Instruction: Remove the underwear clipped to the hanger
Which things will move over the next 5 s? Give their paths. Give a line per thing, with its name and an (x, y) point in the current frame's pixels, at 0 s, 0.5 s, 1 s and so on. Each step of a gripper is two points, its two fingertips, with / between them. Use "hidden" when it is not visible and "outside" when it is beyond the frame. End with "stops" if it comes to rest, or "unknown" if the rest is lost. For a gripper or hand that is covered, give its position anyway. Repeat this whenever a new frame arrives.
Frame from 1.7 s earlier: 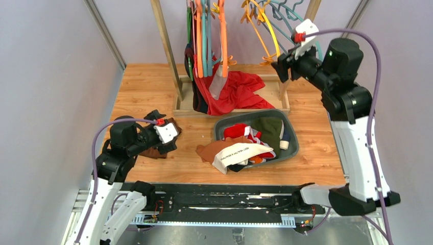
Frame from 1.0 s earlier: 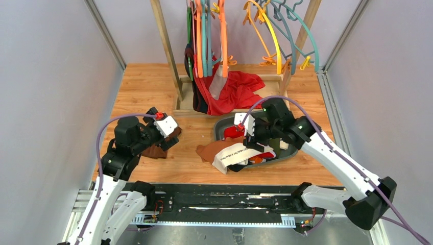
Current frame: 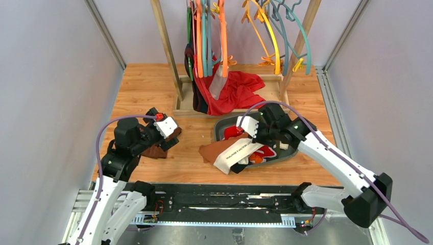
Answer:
brown underwear with cream waistband: (231, 152) (247, 144) (252, 147) (250, 152) (249, 154) (243, 151) stops
red and white underwear: (248, 141) (254, 134) (255, 135) (254, 137) (254, 138) (253, 137) (252, 135) stops
robot's left gripper: (164, 115)/(178, 133) (165, 115)/(178, 134) (165, 115)/(178, 134) (165, 115)/(178, 133) (164, 115)/(178, 133) (164, 114)/(177, 133) (163, 114)/(177, 133) (162, 114)/(176, 133) (157, 110)/(173, 126) stops
robot's right gripper: (260, 140)/(260, 139) (280, 123)/(280, 122) (286, 129)/(287, 128) (267, 143)/(268, 142) (262, 143)/(265, 132) (249, 156)/(249, 150) (242, 152)/(243, 141) (249, 145)/(250, 130) (240, 110)/(247, 95) (224, 67)/(236, 53) (217, 53)/(228, 43)

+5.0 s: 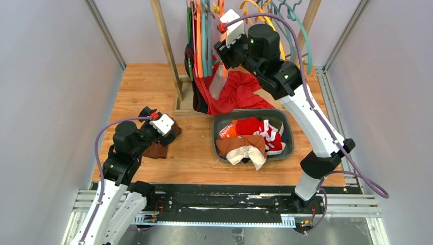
orange clip hanger: (223, 37) (228, 35) (230, 33) (233, 32) (244, 32) (248, 32) (238, 30) (241, 31) (244, 30) (252, 26) (259, 44)
grey-beige underwear: (219, 71) (225, 65) (226, 64) (229, 62) (243, 65) (248, 66) (234, 52) (236, 60) (241, 62) (249, 57) (256, 76)
robot's right gripper: (219, 51)/(229, 42) (229, 45)/(236, 40) (231, 44)/(235, 42) (236, 41)/(239, 40) (251, 32)/(253, 31) (256, 31)/(259, 30) (250, 48)/(256, 46) (249, 47)/(256, 43) (253, 42)/(255, 41) (264, 36)/(266, 35) (274, 59)/(276, 58)

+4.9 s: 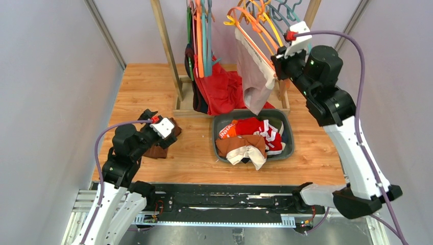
orange clip hanger: (258, 41) (264, 66) (253, 95) (231, 114) (214, 112) (209, 112) (207, 112) (206, 114) (207, 115) (207, 117) (204, 126)
grey-beige underwear: (255, 73) (266, 96) (258, 124) (240, 142) (228, 141) (223, 143) (221, 144) (222, 145) (226, 148) (239, 155) (239, 156)
robot's left gripper: (158, 112)/(174, 129) (161, 111)/(175, 130) (170, 115)/(179, 138) (167, 121)/(172, 145) (163, 123)/(168, 148) (164, 119)/(167, 142) (165, 121)/(167, 139) (168, 124)/(168, 136) (169, 128)/(169, 134) (169, 120)/(170, 144) (167, 110)/(177, 137)
robot's right gripper: (273, 56)/(275, 55) (286, 87)/(288, 86) (289, 116)/(291, 114) (263, 123)/(264, 121) (247, 118)/(247, 116) (240, 118)/(240, 116) (239, 119)/(240, 117) (239, 120)/(239, 118) (239, 120)/(239, 119) (240, 121)/(241, 119) (235, 126)/(235, 124)

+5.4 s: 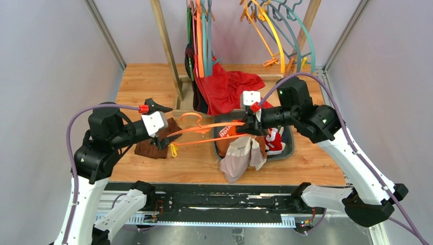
orange clip hanger: (206, 131) (206, 131) (206, 129) (200, 128) (193, 122) (191, 115) (201, 134) (204, 140) (203, 138) stops
grey-beige underwear: (239, 157) (239, 157) (239, 157) (238, 159) (235, 156) (225, 153) (224, 159) stops
robot's left gripper: (173, 110)/(182, 133) (181, 122)/(185, 138) (183, 132)/(183, 133) (176, 128)/(176, 130) (159, 117)/(160, 119) (155, 103)/(155, 104) (174, 122)/(174, 124) (178, 126)/(178, 128) (177, 124)/(177, 125) stops
robot's right gripper: (236, 130)/(236, 128) (237, 131)/(237, 128) (236, 131)/(236, 129) (237, 132)/(238, 119) (243, 114)/(247, 102) (250, 99)/(256, 91) (239, 118)/(243, 110) (236, 135)/(238, 129) (236, 139)/(237, 134) stops

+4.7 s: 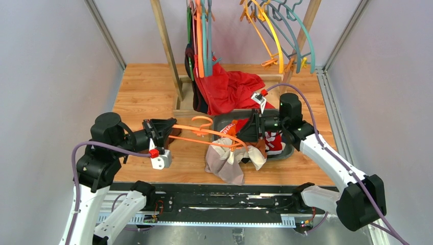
robot's left gripper: (177, 121)/(177, 123) (177, 119)/(177, 121) (176, 118)/(177, 119) (176, 116)/(177, 118) (175, 115)/(176, 116) (175, 115)/(175, 116) (175, 114)/(176, 116) (177, 114)/(177, 115) (178, 112)/(178, 113) (178, 109)/(178, 110) (177, 107)/(177, 108)

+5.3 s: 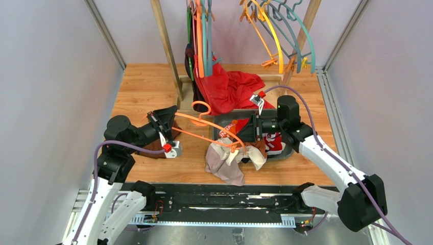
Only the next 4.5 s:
orange clip hanger: (204, 127) (206, 125) (206, 125) (206, 126) (208, 126) (209, 127) (209, 126) (212, 123) (225, 119) (245, 116)
robot's left gripper: (177, 107)/(177, 108) (175, 105)/(176, 106) (175, 105)/(175, 106) (175, 108)/(175, 109) (176, 112)/(176, 113) (177, 113)/(177, 114) (177, 112)/(177, 113) (174, 105)/(182, 126) (170, 104)/(182, 125) (160, 97)/(177, 116)
robot's right gripper: (233, 139)/(234, 138) (233, 135)/(234, 133) (234, 132)/(237, 125) (243, 121)/(247, 109) (236, 133)/(238, 118) (232, 133)/(234, 125) (232, 130)/(232, 128) (237, 128)/(237, 126) (256, 128)/(257, 126) (283, 125)/(284, 123)

